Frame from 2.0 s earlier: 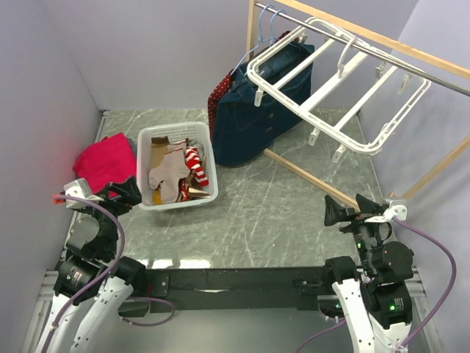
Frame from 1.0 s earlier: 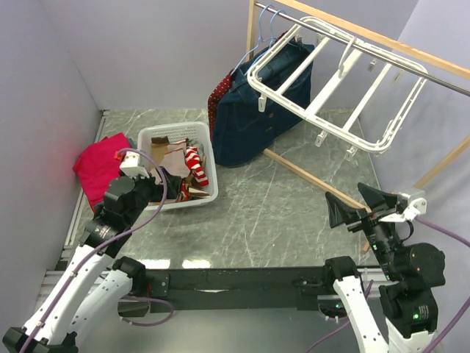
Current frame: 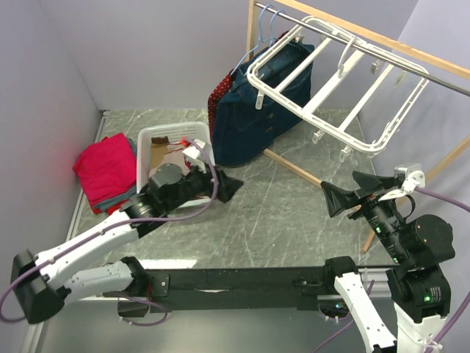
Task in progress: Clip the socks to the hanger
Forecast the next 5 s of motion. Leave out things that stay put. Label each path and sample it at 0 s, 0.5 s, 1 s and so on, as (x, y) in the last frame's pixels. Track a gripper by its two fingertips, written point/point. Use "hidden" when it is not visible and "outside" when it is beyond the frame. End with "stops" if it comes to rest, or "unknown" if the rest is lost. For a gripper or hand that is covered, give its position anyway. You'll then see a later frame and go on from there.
white clip hanger: (339, 82) (339, 82) (339, 82) (339, 82) (339, 82) (339, 82) (337, 82) (329, 79) stops
robot's left gripper: (220, 171)/(240, 181) (274, 150)/(293, 169) (305, 133)/(319, 151) (313, 132)/(323, 148) (316, 132)/(323, 142) (319, 136)/(322, 140) (324, 143)/(327, 147) (325, 143)/(328, 147) stops
robot's right gripper: (324, 181)/(353, 172) (318, 185)/(346, 174) (316, 190)/(343, 175) (314, 189)/(340, 173) (314, 187)/(341, 172) (312, 172)/(337, 159) (314, 149)/(338, 142) (315, 142)/(337, 137) (318, 139)/(337, 136) (317, 139)/(335, 137) (322, 135)/(333, 134)

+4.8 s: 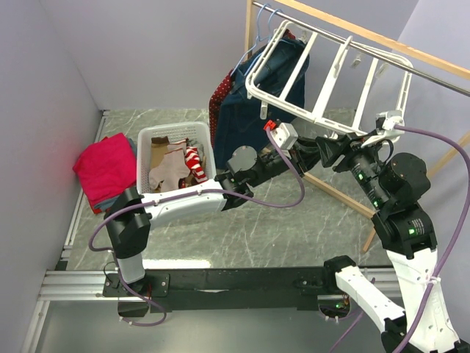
taupe sock with striped cuff: (173, 173) (173, 173) (173, 173) hidden hidden (173, 173) (172, 175) (171, 182) (171, 188) (171, 186) (171, 180)
robot's left gripper: (329, 145)/(332, 149) (329, 144)/(331, 148) (316, 149)/(328, 167) (243, 139)/(266, 147) (169, 151)/(189, 146) (171, 153)/(182, 150) (170, 151)/(171, 151) (170, 184)/(171, 183) (162, 182)/(173, 180) (164, 176)/(169, 176) (166, 164)/(166, 164)
robot's right gripper: (318, 137)/(334, 135) (326, 134)/(331, 133) (327, 133)/(330, 132) (326, 133)/(329, 132) stops

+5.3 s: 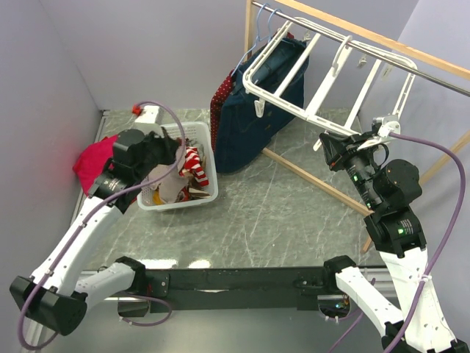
taupe sock with striped cuff: (170, 176) (248, 171) (267, 171) (289, 177) (284, 169) (284, 172) (284, 170) (284, 165) (290, 165) (296, 165) (302, 165)
robot's left gripper: (177, 144)/(177, 144) (242, 143)/(242, 143) (284, 155)/(284, 155) (301, 146)/(301, 146) (301, 146)/(301, 146) (300, 144)/(300, 144) (300, 142)/(300, 142) (300, 140)/(300, 140) (293, 138)/(297, 146) (278, 137)/(293, 155) (305, 164)/(322, 185)
robot's right gripper: (322, 134)/(326, 133) (321, 134)/(325, 133) (319, 132)/(322, 132) (314, 132)/(317, 131) (311, 133)/(314, 131) (309, 135)/(312, 133) (308, 135)/(312, 133) (301, 141)/(314, 133) (298, 162)/(320, 147) (327, 169)/(355, 160) (335, 166)/(363, 163)

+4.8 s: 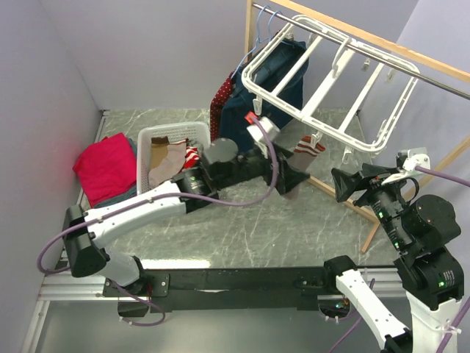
taupe sock with striped cuff: (300, 165) (305, 167) (310, 169) (310, 168) (308, 166) (302, 164) (303, 168) (299, 162) (297, 160) stops
robot's left gripper: (292, 154)/(308, 174) (314, 162)/(332, 183) (337, 158)/(354, 176) (344, 151)/(354, 160) (343, 159)/(347, 162) (343, 158)/(347, 162) (341, 157)/(345, 161) (340, 158)/(344, 161) (337, 156)/(341, 159) stops
robot's right gripper: (334, 168)/(362, 164) (332, 159)/(360, 158) (342, 169)/(369, 164) (339, 171)/(365, 165) (342, 166)/(369, 162) (327, 154)/(352, 151) (324, 150)/(348, 148) (330, 148)/(353, 150) (332, 150)/(353, 152) (328, 146)/(346, 147) (329, 145)/(343, 146)

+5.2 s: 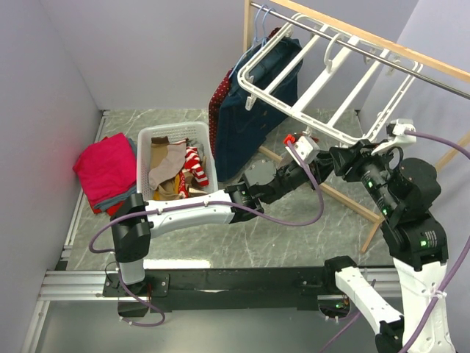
taupe sock with striped cuff: (168, 164) (168, 164) (168, 164) (168, 164) (168, 164) (168, 164) (168, 166) (167, 172) (169, 179) (169, 178) (170, 174)
robot's left gripper: (339, 155)/(342, 159) (340, 155)/(343, 158) (323, 165)/(339, 185) (240, 150)/(265, 161) (163, 146)/(187, 141) (174, 140)/(186, 139) (175, 147)/(175, 147) (169, 170)/(172, 169) (166, 178)/(178, 176) (166, 175)/(176, 174) (167, 170)/(167, 170)

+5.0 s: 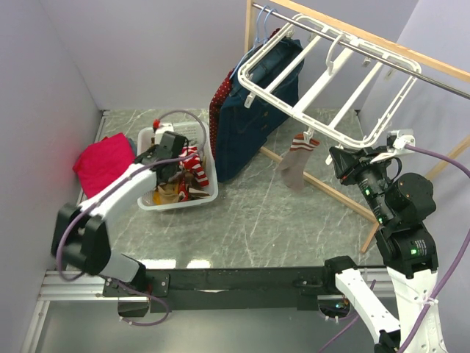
taupe sock with striped cuff: (170, 174) (183, 144) (267, 180) (290, 187) (302, 191) (303, 186) (306, 183) (311, 185) stops
robot's left gripper: (166, 168)/(166, 168) (175, 120)/(175, 120) (265, 152)/(265, 152) (301, 171)/(301, 171) (314, 167)/(314, 167) (318, 168)/(318, 168) (320, 168)/(320, 168) (323, 169)/(323, 169) (324, 166)/(324, 166) (322, 164)/(322, 164) (327, 166)/(327, 166)

